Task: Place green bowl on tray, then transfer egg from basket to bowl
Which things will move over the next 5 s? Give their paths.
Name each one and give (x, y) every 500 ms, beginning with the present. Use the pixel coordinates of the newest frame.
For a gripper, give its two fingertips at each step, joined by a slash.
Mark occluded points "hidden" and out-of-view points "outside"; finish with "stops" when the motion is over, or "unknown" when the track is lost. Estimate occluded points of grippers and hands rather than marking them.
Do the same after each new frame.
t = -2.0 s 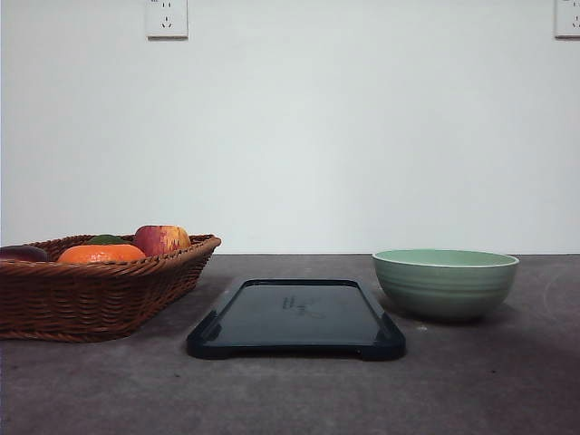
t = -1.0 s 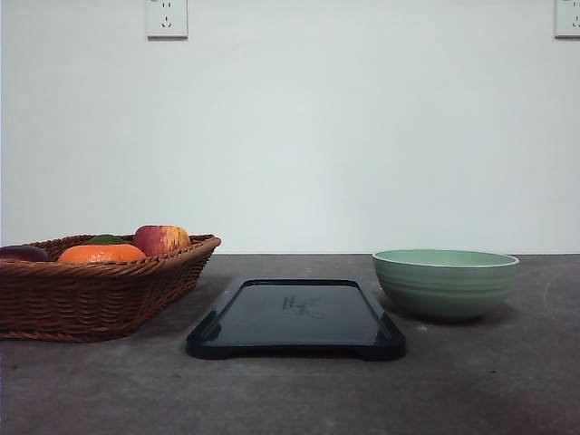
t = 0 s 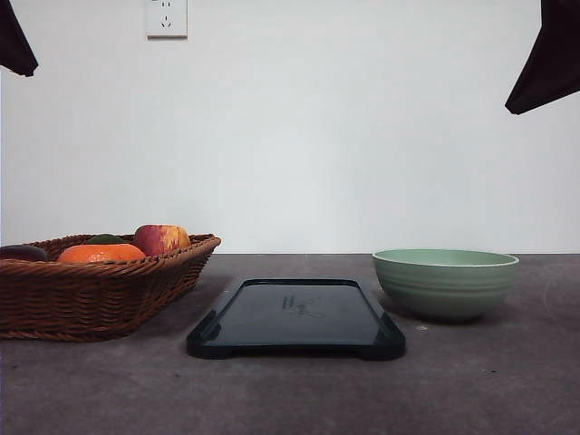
green bowl: (446, 284) (446, 284) (446, 284) (446, 284) (446, 284) (443, 222) (349, 145) (323, 199) (298, 252) (290, 277) (289, 277)
robot's left gripper: (26, 73)/(37, 68) (25, 69)/(48, 58) (25, 68)/(54, 52) (27, 66)/(56, 50) (30, 74)/(58, 59) stops
robot's right gripper: (498, 109)/(510, 113) (511, 112)/(548, 118) (488, 144)/(530, 153) (483, 234)/(523, 241) (502, 286)/(503, 286) (494, 224)/(494, 224) (395, 148)/(396, 148) (334, 235)/(334, 235) (338, 254)/(338, 254) (336, 271)/(346, 272) (335, 217)/(348, 219)

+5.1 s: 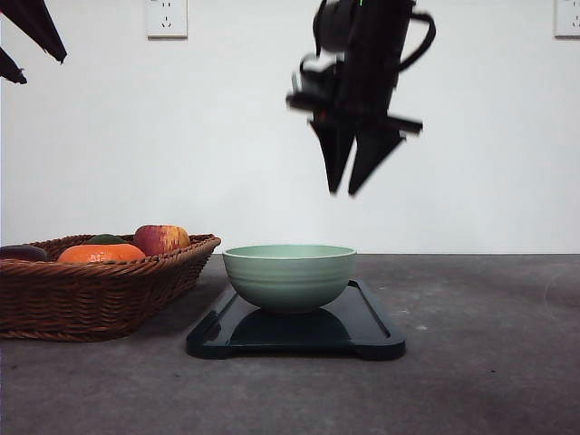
robot's left gripper: (29, 77)/(57, 62) (29, 77)/(57, 62) (29, 82)/(60, 65) (56, 138)/(92, 125) (86, 198)/(125, 192) (93, 253)/(131, 250) (91, 277)/(129, 276) (88, 294)/(126, 293) (95, 292)/(129, 291) (99, 291)/(125, 291) (101, 291)/(123, 290)
robot's right gripper: (331, 197)/(343, 198) (341, 141)/(353, 143) (454, 175)/(469, 176) (543, 165)/(574, 165) (547, 160)/(578, 161) stops

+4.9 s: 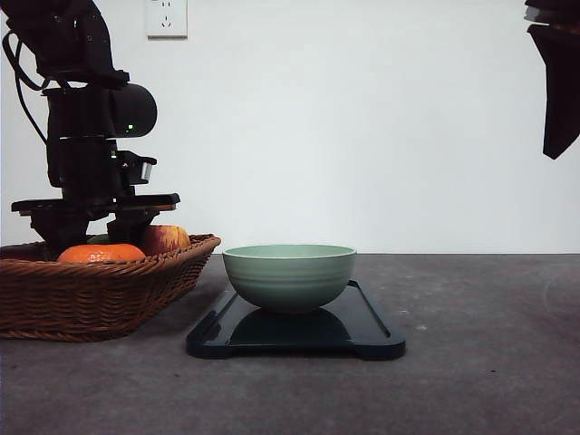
brown egg: hidden (104, 223) (172, 177) (240, 131) (270, 182) (277, 237) (279, 260) (281, 264) (282, 268) (284, 271) hidden
robot's left gripper: (101, 291)/(123, 291) (107, 232)/(129, 230) (165, 170)/(186, 167) (245, 145)/(266, 140) (274, 196)/(295, 192) (282, 249)/(303, 247) (284, 275)/(306, 274) (285, 284)/(306, 284) (285, 284)/(308, 284) (287, 287)/(309, 286) (289, 295)/(312, 295)
robot's right gripper: (546, 160)/(578, 160) (546, 160)/(578, 160) (540, 156)/(572, 156) (540, 155)/(571, 156) (541, 156)/(573, 157) (542, 157)/(573, 158) (542, 157)/(574, 158) (549, 161)/outside (557, 166)/outside (559, 167)/outside (567, 171)/outside

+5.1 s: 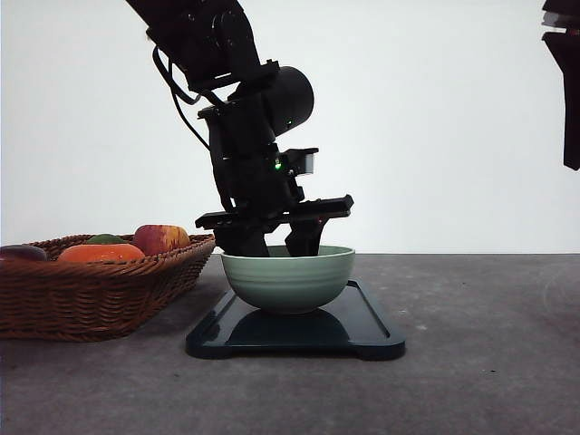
robot's left gripper: (286, 295)/(316, 295) (282, 267)/(319, 265) (255, 129)/(292, 119) (130, 107)/(170, 94) (49, 101)/(69, 95) (55, 99)/(55, 99) outside outside stops
robot's right gripper: (567, 171)/outside (567, 171)/outside (559, 167)/outside (544, 158)/(576, 159) (566, 165)/(577, 165) (559, 162)/(561, 162) (549, 155)/(551, 156) (549, 155)/(551, 155) (549, 154)/(552, 154) outside outside

